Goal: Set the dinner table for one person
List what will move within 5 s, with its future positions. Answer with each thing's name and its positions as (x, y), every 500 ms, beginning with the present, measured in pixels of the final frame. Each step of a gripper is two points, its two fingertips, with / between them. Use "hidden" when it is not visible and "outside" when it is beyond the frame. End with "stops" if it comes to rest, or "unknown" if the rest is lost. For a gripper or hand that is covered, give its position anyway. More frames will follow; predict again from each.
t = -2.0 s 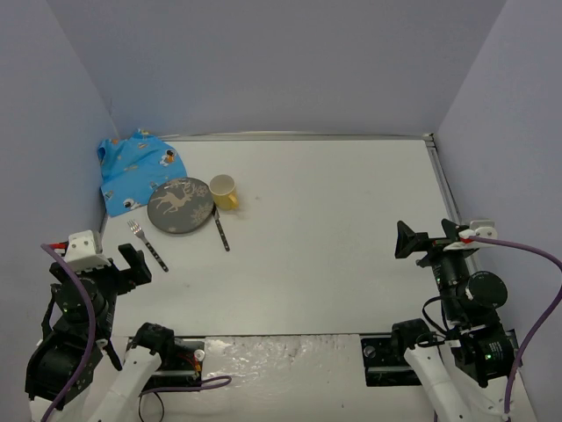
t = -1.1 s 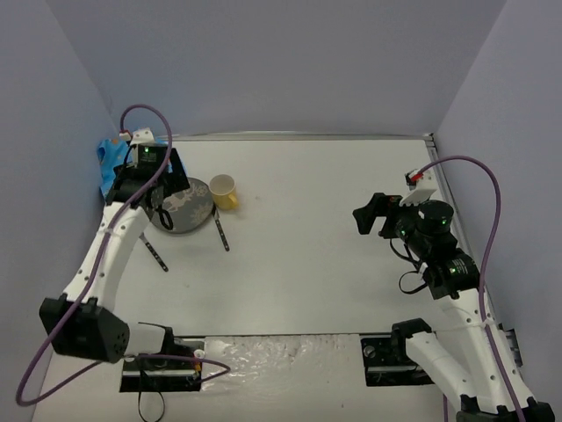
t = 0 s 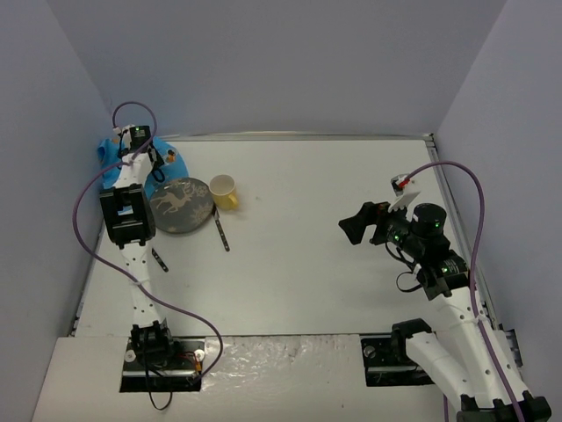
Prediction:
blue patterned placemat: (140, 170) (140, 167) (155, 152) (248, 105) (325, 256) (330, 267) (330, 267) (330, 267) (338, 238) (342, 219) (342, 219)
left gripper: (119, 156)/(161, 158) (136, 151)/(143, 151) (148, 121)/(153, 121) (252, 74)/(258, 77) (294, 220)/(302, 224) (244, 212)/(281, 209) (256, 229)/(280, 226) (269, 242)/(281, 239) (246, 234)/(257, 232) (228, 229)/(240, 227) (220, 229)/(248, 228)
right gripper: (339, 223)/(378, 207) (340, 223)/(379, 208) (343, 221)/(383, 208) (356, 210)/(397, 204) (364, 220)/(406, 216) (347, 244)/(384, 252) (350, 249)/(376, 256) (354, 252)/(367, 256) (333, 257)/(363, 260) (337, 234)/(375, 239) (351, 201)/(384, 207)

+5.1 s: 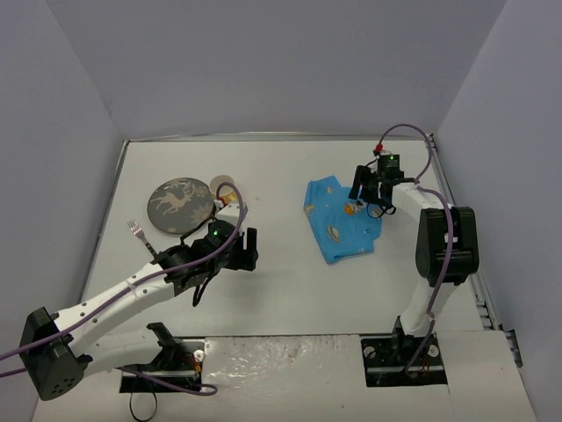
blue patterned placemat: (342, 219) (342, 219) (342, 219) (345, 209) (347, 189) (333, 219) (318, 249) (318, 256) (320, 258) (316, 259) (304, 261)
left gripper: (218, 229)/(252, 229) (212, 229)/(256, 230) (212, 231)/(255, 232) (201, 226)/(247, 227) (177, 210)/(230, 210) (184, 211)/(236, 212) (191, 212)/(241, 214) (221, 220)/(258, 222) (248, 237)/(264, 239) (249, 241)/(262, 239) (222, 227)/(252, 222)
right gripper: (351, 197)/(383, 202) (354, 192)/(375, 196) (357, 191)/(370, 193) (354, 174)/(359, 176) (335, 137)/(340, 140) (346, 154)/(351, 156) (357, 172)/(361, 173) (361, 195)/(365, 196) (370, 210)/(374, 212) (377, 220)/(380, 223) (378, 229)/(381, 232)

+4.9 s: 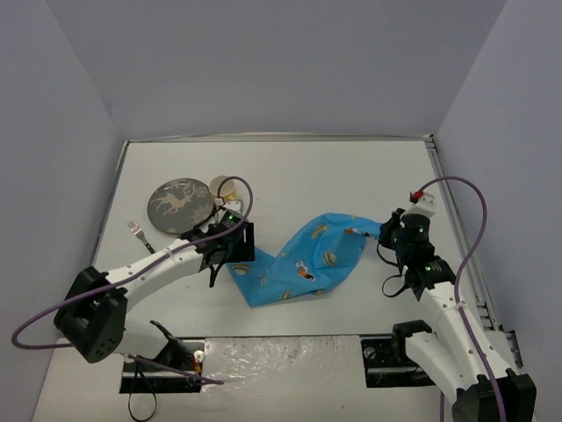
blue patterned placemat: (305, 261) (303, 260) (297, 237) (289, 198) (293, 224) (298, 259) (301, 259) (302, 258) (303, 257) (308, 251) (318, 239)
left gripper: (224, 230)/(250, 225) (245, 234)/(267, 233) (268, 222)/(275, 225) (241, 179)/(246, 183) (244, 189)/(248, 192) (269, 204)/(284, 208) (243, 205)/(277, 210) (241, 215)/(276, 221) (245, 220)/(279, 225) (256, 207)/(289, 211) (270, 190)/(304, 192)
right gripper: (379, 229)/(382, 233) (373, 224)/(376, 227) (377, 195)/(380, 198) (399, 155)/(402, 157) (399, 168)/(402, 171) (373, 192)/(385, 195) (359, 194)/(388, 198) (347, 202)/(380, 203) (344, 203)/(371, 201) (352, 193)/(364, 192) (360, 180)/(370, 180)

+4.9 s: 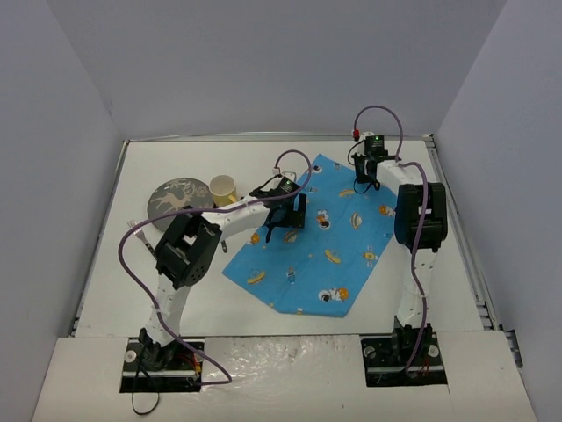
blue patterned placemat: (317, 241) (322, 233) (322, 233) (322, 233) (322, 233) (322, 227) (322, 231) (321, 232) (321, 232) (322, 230) (323, 223)
left gripper: (270, 193)/(303, 195) (272, 183)/(306, 184) (280, 198)/(321, 226) (308, 258)/(338, 301) (330, 268)/(351, 309) (328, 245)/(353, 284) (316, 225)/(351, 262) (325, 259)/(350, 300) (337, 277)/(348, 305) (337, 282)/(341, 288) (335, 242)/(341, 248)
right gripper: (358, 180)/(366, 180) (364, 178)/(382, 178) (379, 172)/(419, 181) (378, 214)/(410, 224) (378, 220)/(410, 232) (378, 222)/(411, 234) (378, 224)/(411, 235) (375, 224)/(407, 236) stops

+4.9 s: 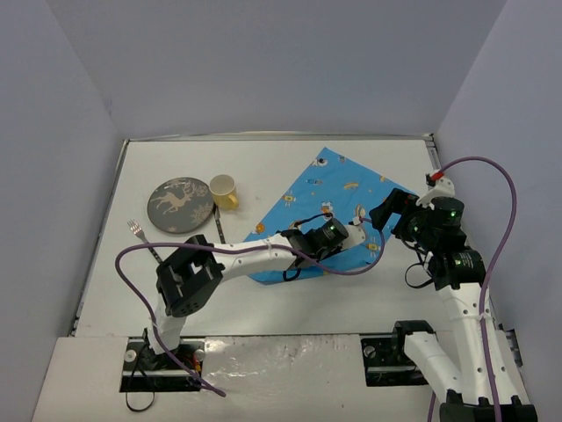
blue patterned placemat: (323, 223) (323, 223) (323, 223) (323, 223) (323, 231) (322, 237) (322, 237) (322, 237) (322, 237) (322, 237) (325, 232)
left gripper: (337, 244)/(342, 248) (329, 235)/(341, 250) (320, 226)/(340, 251) (317, 230)/(330, 244) (318, 259)/(336, 280) (313, 257)/(343, 290) (229, 209)/(271, 225) (153, 181)/(206, 179) (128, 187)/(188, 182) stops
right gripper: (374, 225)/(407, 237) (374, 225)/(406, 237) (373, 225)/(406, 237) (373, 227)/(406, 238) (374, 227)/(406, 239) (372, 218)/(405, 229) (370, 192)/(402, 199) (366, 175)/(398, 178) (360, 175)/(389, 174) (365, 174)/(376, 173) (367, 167)/(373, 166)

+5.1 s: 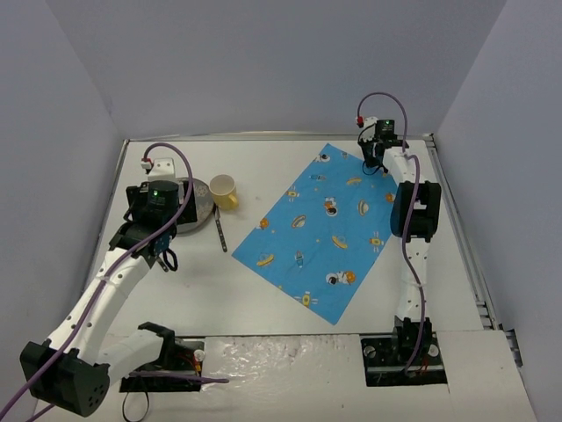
gray reindeer plate: (180, 206) (180, 206) (180, 206) (180, 206) (180, 206) (180, 206) (182, 201) (179, 202) (162, 183) (198, 171) (265, 189)
left gripper: (131, 187)/(190, 182) (130, 198)/(182, 186) (129, 209)/(175, 189) (144, 207)/(175, 229) (137, 210)/(174, 222) (134, 204)/(171, 209) (161, 215)/(169, 217) (160, 215)/(165, 217) (142, 201)/(146, 203) (172, 185)/(176, 187) (234, 192)/(239, 195)
right gripper: (367, 165)/(373, 164) (359, 174)/(379, 176) (350, 184)/(385, 188) (340, 200)/(352, 223) (331, 214)/(349, 237) (327, 215)/(346, 240) (322, 221)/(343, 246) (320, 224)/(342, 249) (319, 221)/(341, 245) (312, 208)/(335, 228) (297, 198)/(320, 213)

